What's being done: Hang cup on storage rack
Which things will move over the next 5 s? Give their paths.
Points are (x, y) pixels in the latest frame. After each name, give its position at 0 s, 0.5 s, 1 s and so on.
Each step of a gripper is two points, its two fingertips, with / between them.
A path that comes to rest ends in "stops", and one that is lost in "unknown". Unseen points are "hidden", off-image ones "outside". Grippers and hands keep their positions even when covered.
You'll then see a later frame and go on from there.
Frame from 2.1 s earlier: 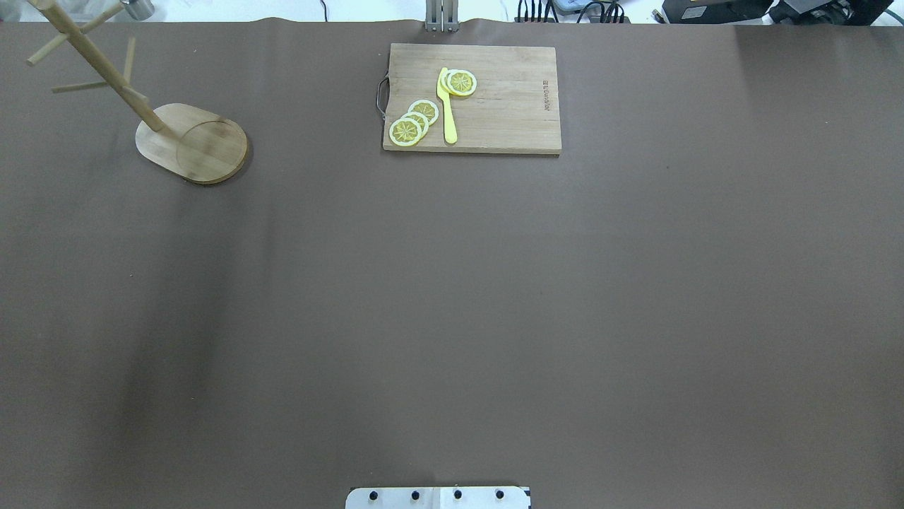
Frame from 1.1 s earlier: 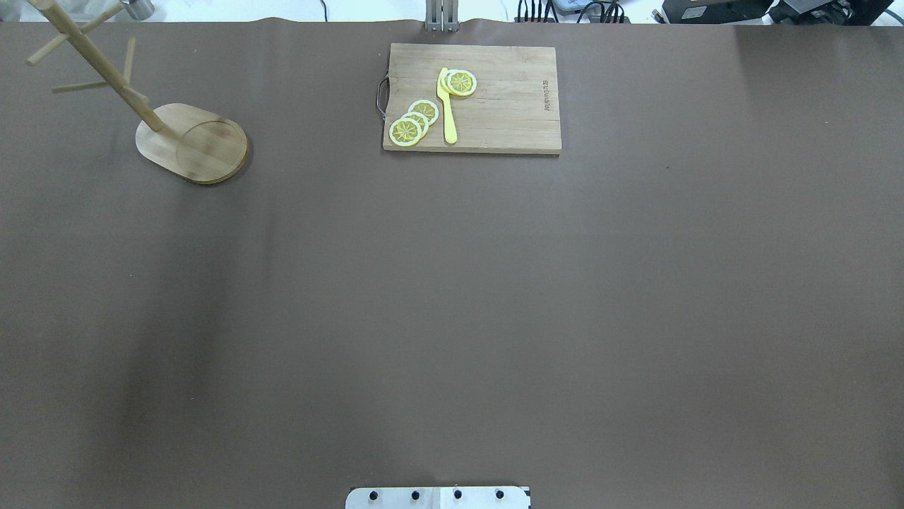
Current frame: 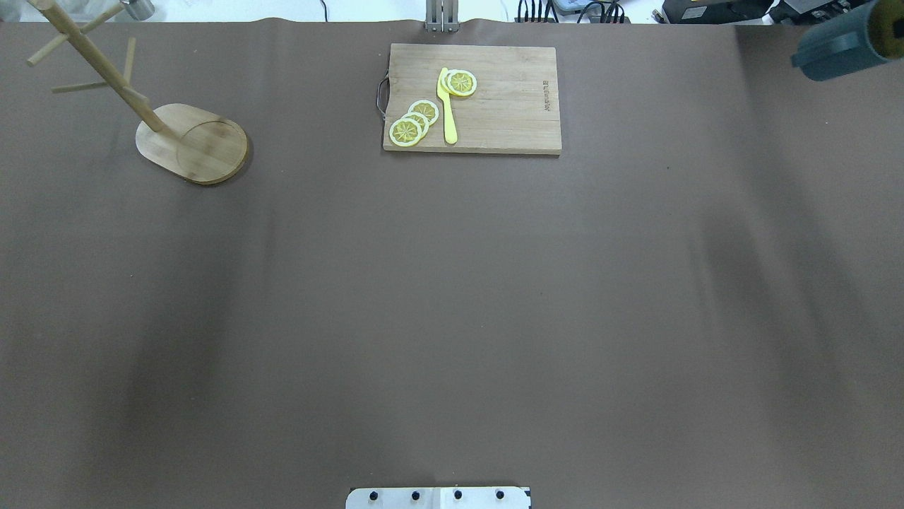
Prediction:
blue cup: (853, 40) (707, 109) (560, 179) (470, 230) (457, 256) (449, 268) (439, 269) (431, 270) stops
robot's left gripper: outside outside outside outside outside outside outside outside outside outside (7, 87)/(55, 90)
robot's right gripper: (896, 37)/(898, 36) (628, 78)/(630, 77) (524, 173)/(526, 171) (496, 197)/(498, 196) (484, 226)/(485, 224) (467, 241)/(468, 239) (450, 254)/(465, 234) (453, 237)/(485, 196) (505, 191)/(542, 157) (589, 151)/(630, 129) (670, 123)/(716, 112)

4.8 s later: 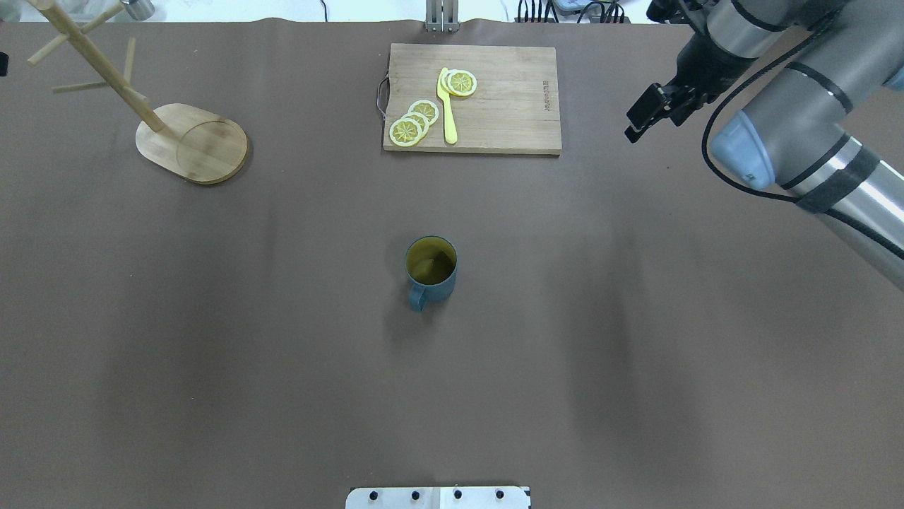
robot's left gripper: outside/(5, 68) (91, 113)/(136, 125) (234, 182)/(283, 202) (322, 248)/(371, 268) (364, 300)/(413, 320) (378, 311)/(427, 330) (393, 312)/(441, 331) (410, 311)/(440, 322) (421, 299)/(426, 301) (403, 291)/(431, 301) (387, 288)/(435, 305)
robot's right gripper: (629, 137)/(671, 121) (726, 113)/(778, 106) (746, 113)/(802, 104) (718, 119)/(775, 115) (712, 121)/(769, 118) (706, 123)/(763, 120) (704, 124)/(761, 121) (702, 126)/(759, 124) (701, 127)/(757, 124) (697, 125)/(754, 123) (693, 127)/(749, 126)

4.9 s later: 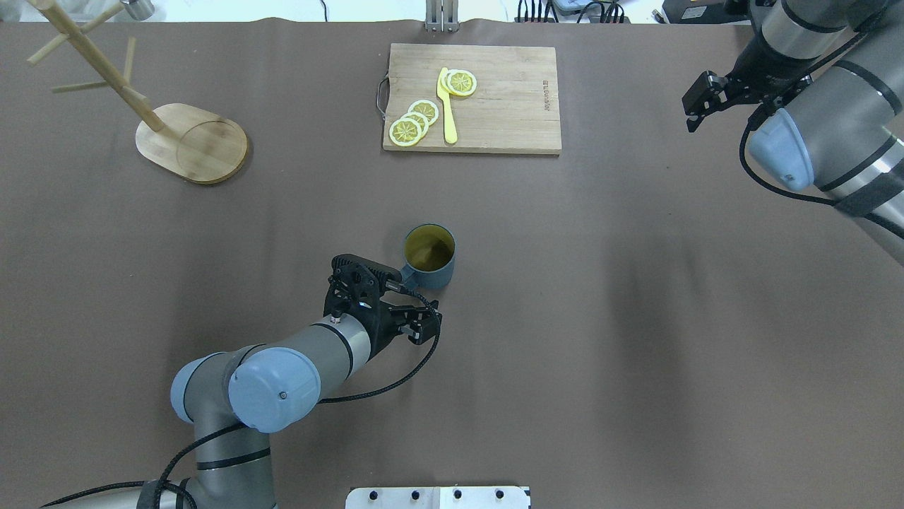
blue cup: (429, 257) (429, 257) (429, 257) (433, 257) (431, 247) (432, 219) (416, 148) (367, 84) (309, 27) (255, 2) (219, 1)
robot's left gripper: (387, 288)/(435, 305) (382, 271)/(430, 287) (390, 269)/(430, 285) (404, 275)/(431, 287) (415, 268)/(426, 272) (416, 240)/(426, 243) (401, 168)/(410, 165) (359, 105)/(362, 95) (297, 48)/(294, 36) (236, 12)/outside (193, 5)/outside
robot's right gripper: (694, 127)/(750, 125) (691, 130)/(748, 128) (689, 132)/(745, 130) (689, 132)/(745, 131) (689, 133)/(744, 131) (688, 133)/(744, 132) (681, 131)/(737, 130) (671, 131)/(726, 131) (662, 130)/(718, 130) stops

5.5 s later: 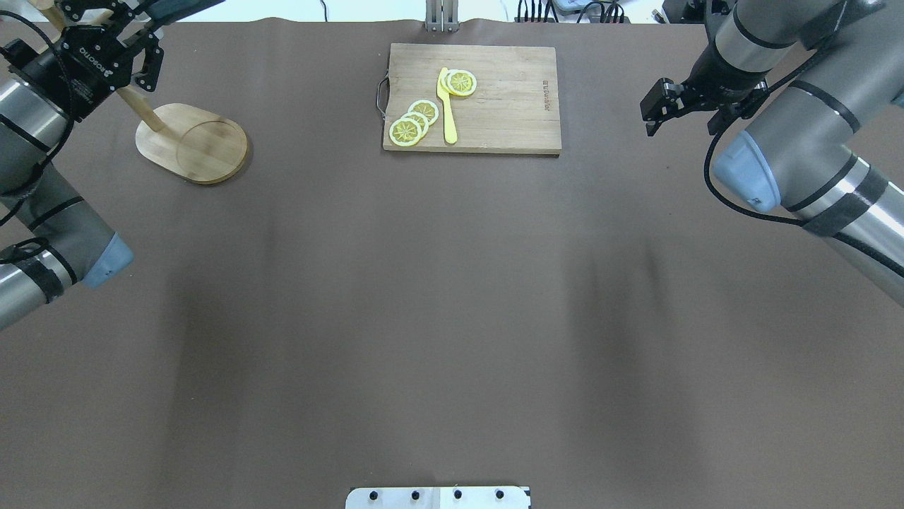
blue cup: (184, 0) (164, 8) (147, 14) (135, 19) (123, 23) (121, 26) stops
robot's left gripper: (169, 9)/outside (153, 22)/(141, 9) (136, 36)/(125, 23) (124, 38)/(112, 25) (112, 40)/(100, 28) (109, 41)/(96, 29) (120, 55)/(75, 16) (103, 58)/(34, 2) (42, 67)/outside outside outside
robot's right gripper: (653, 131)/(709, 130) (652, 132)/(708, 130) (650, 133)/(706, 131) (643, 138)/(699, 137) (640, 140)/(696, 139) (640, 141)/(695, 140) (640, 141)/(695, 140) (647, 138)/(703, 137) (671, 133)/(728, 133) (743, 135)/(801, 133) (811, 149)/(872, 144)

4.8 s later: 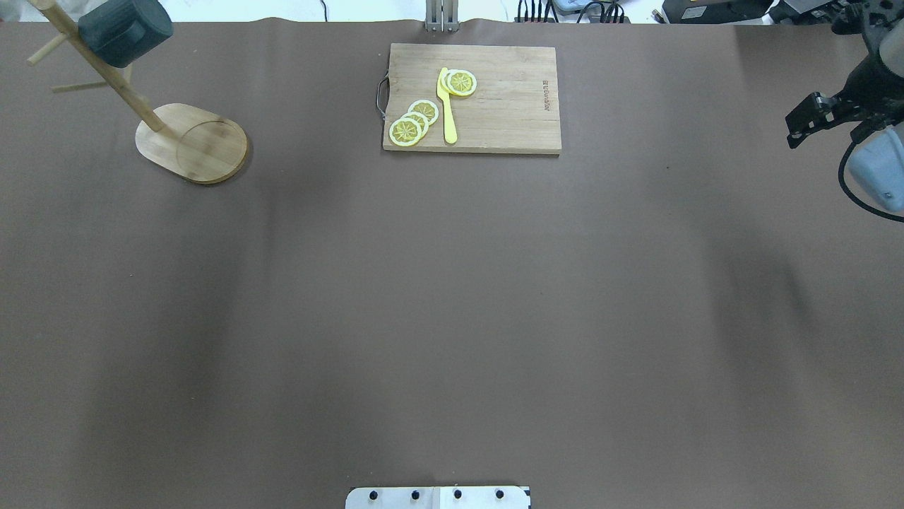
robot's right gripper: (791, 142)/(850, 139) (838, 159)/(900, 154) (888, 169)/outside outside outside outside outside stops

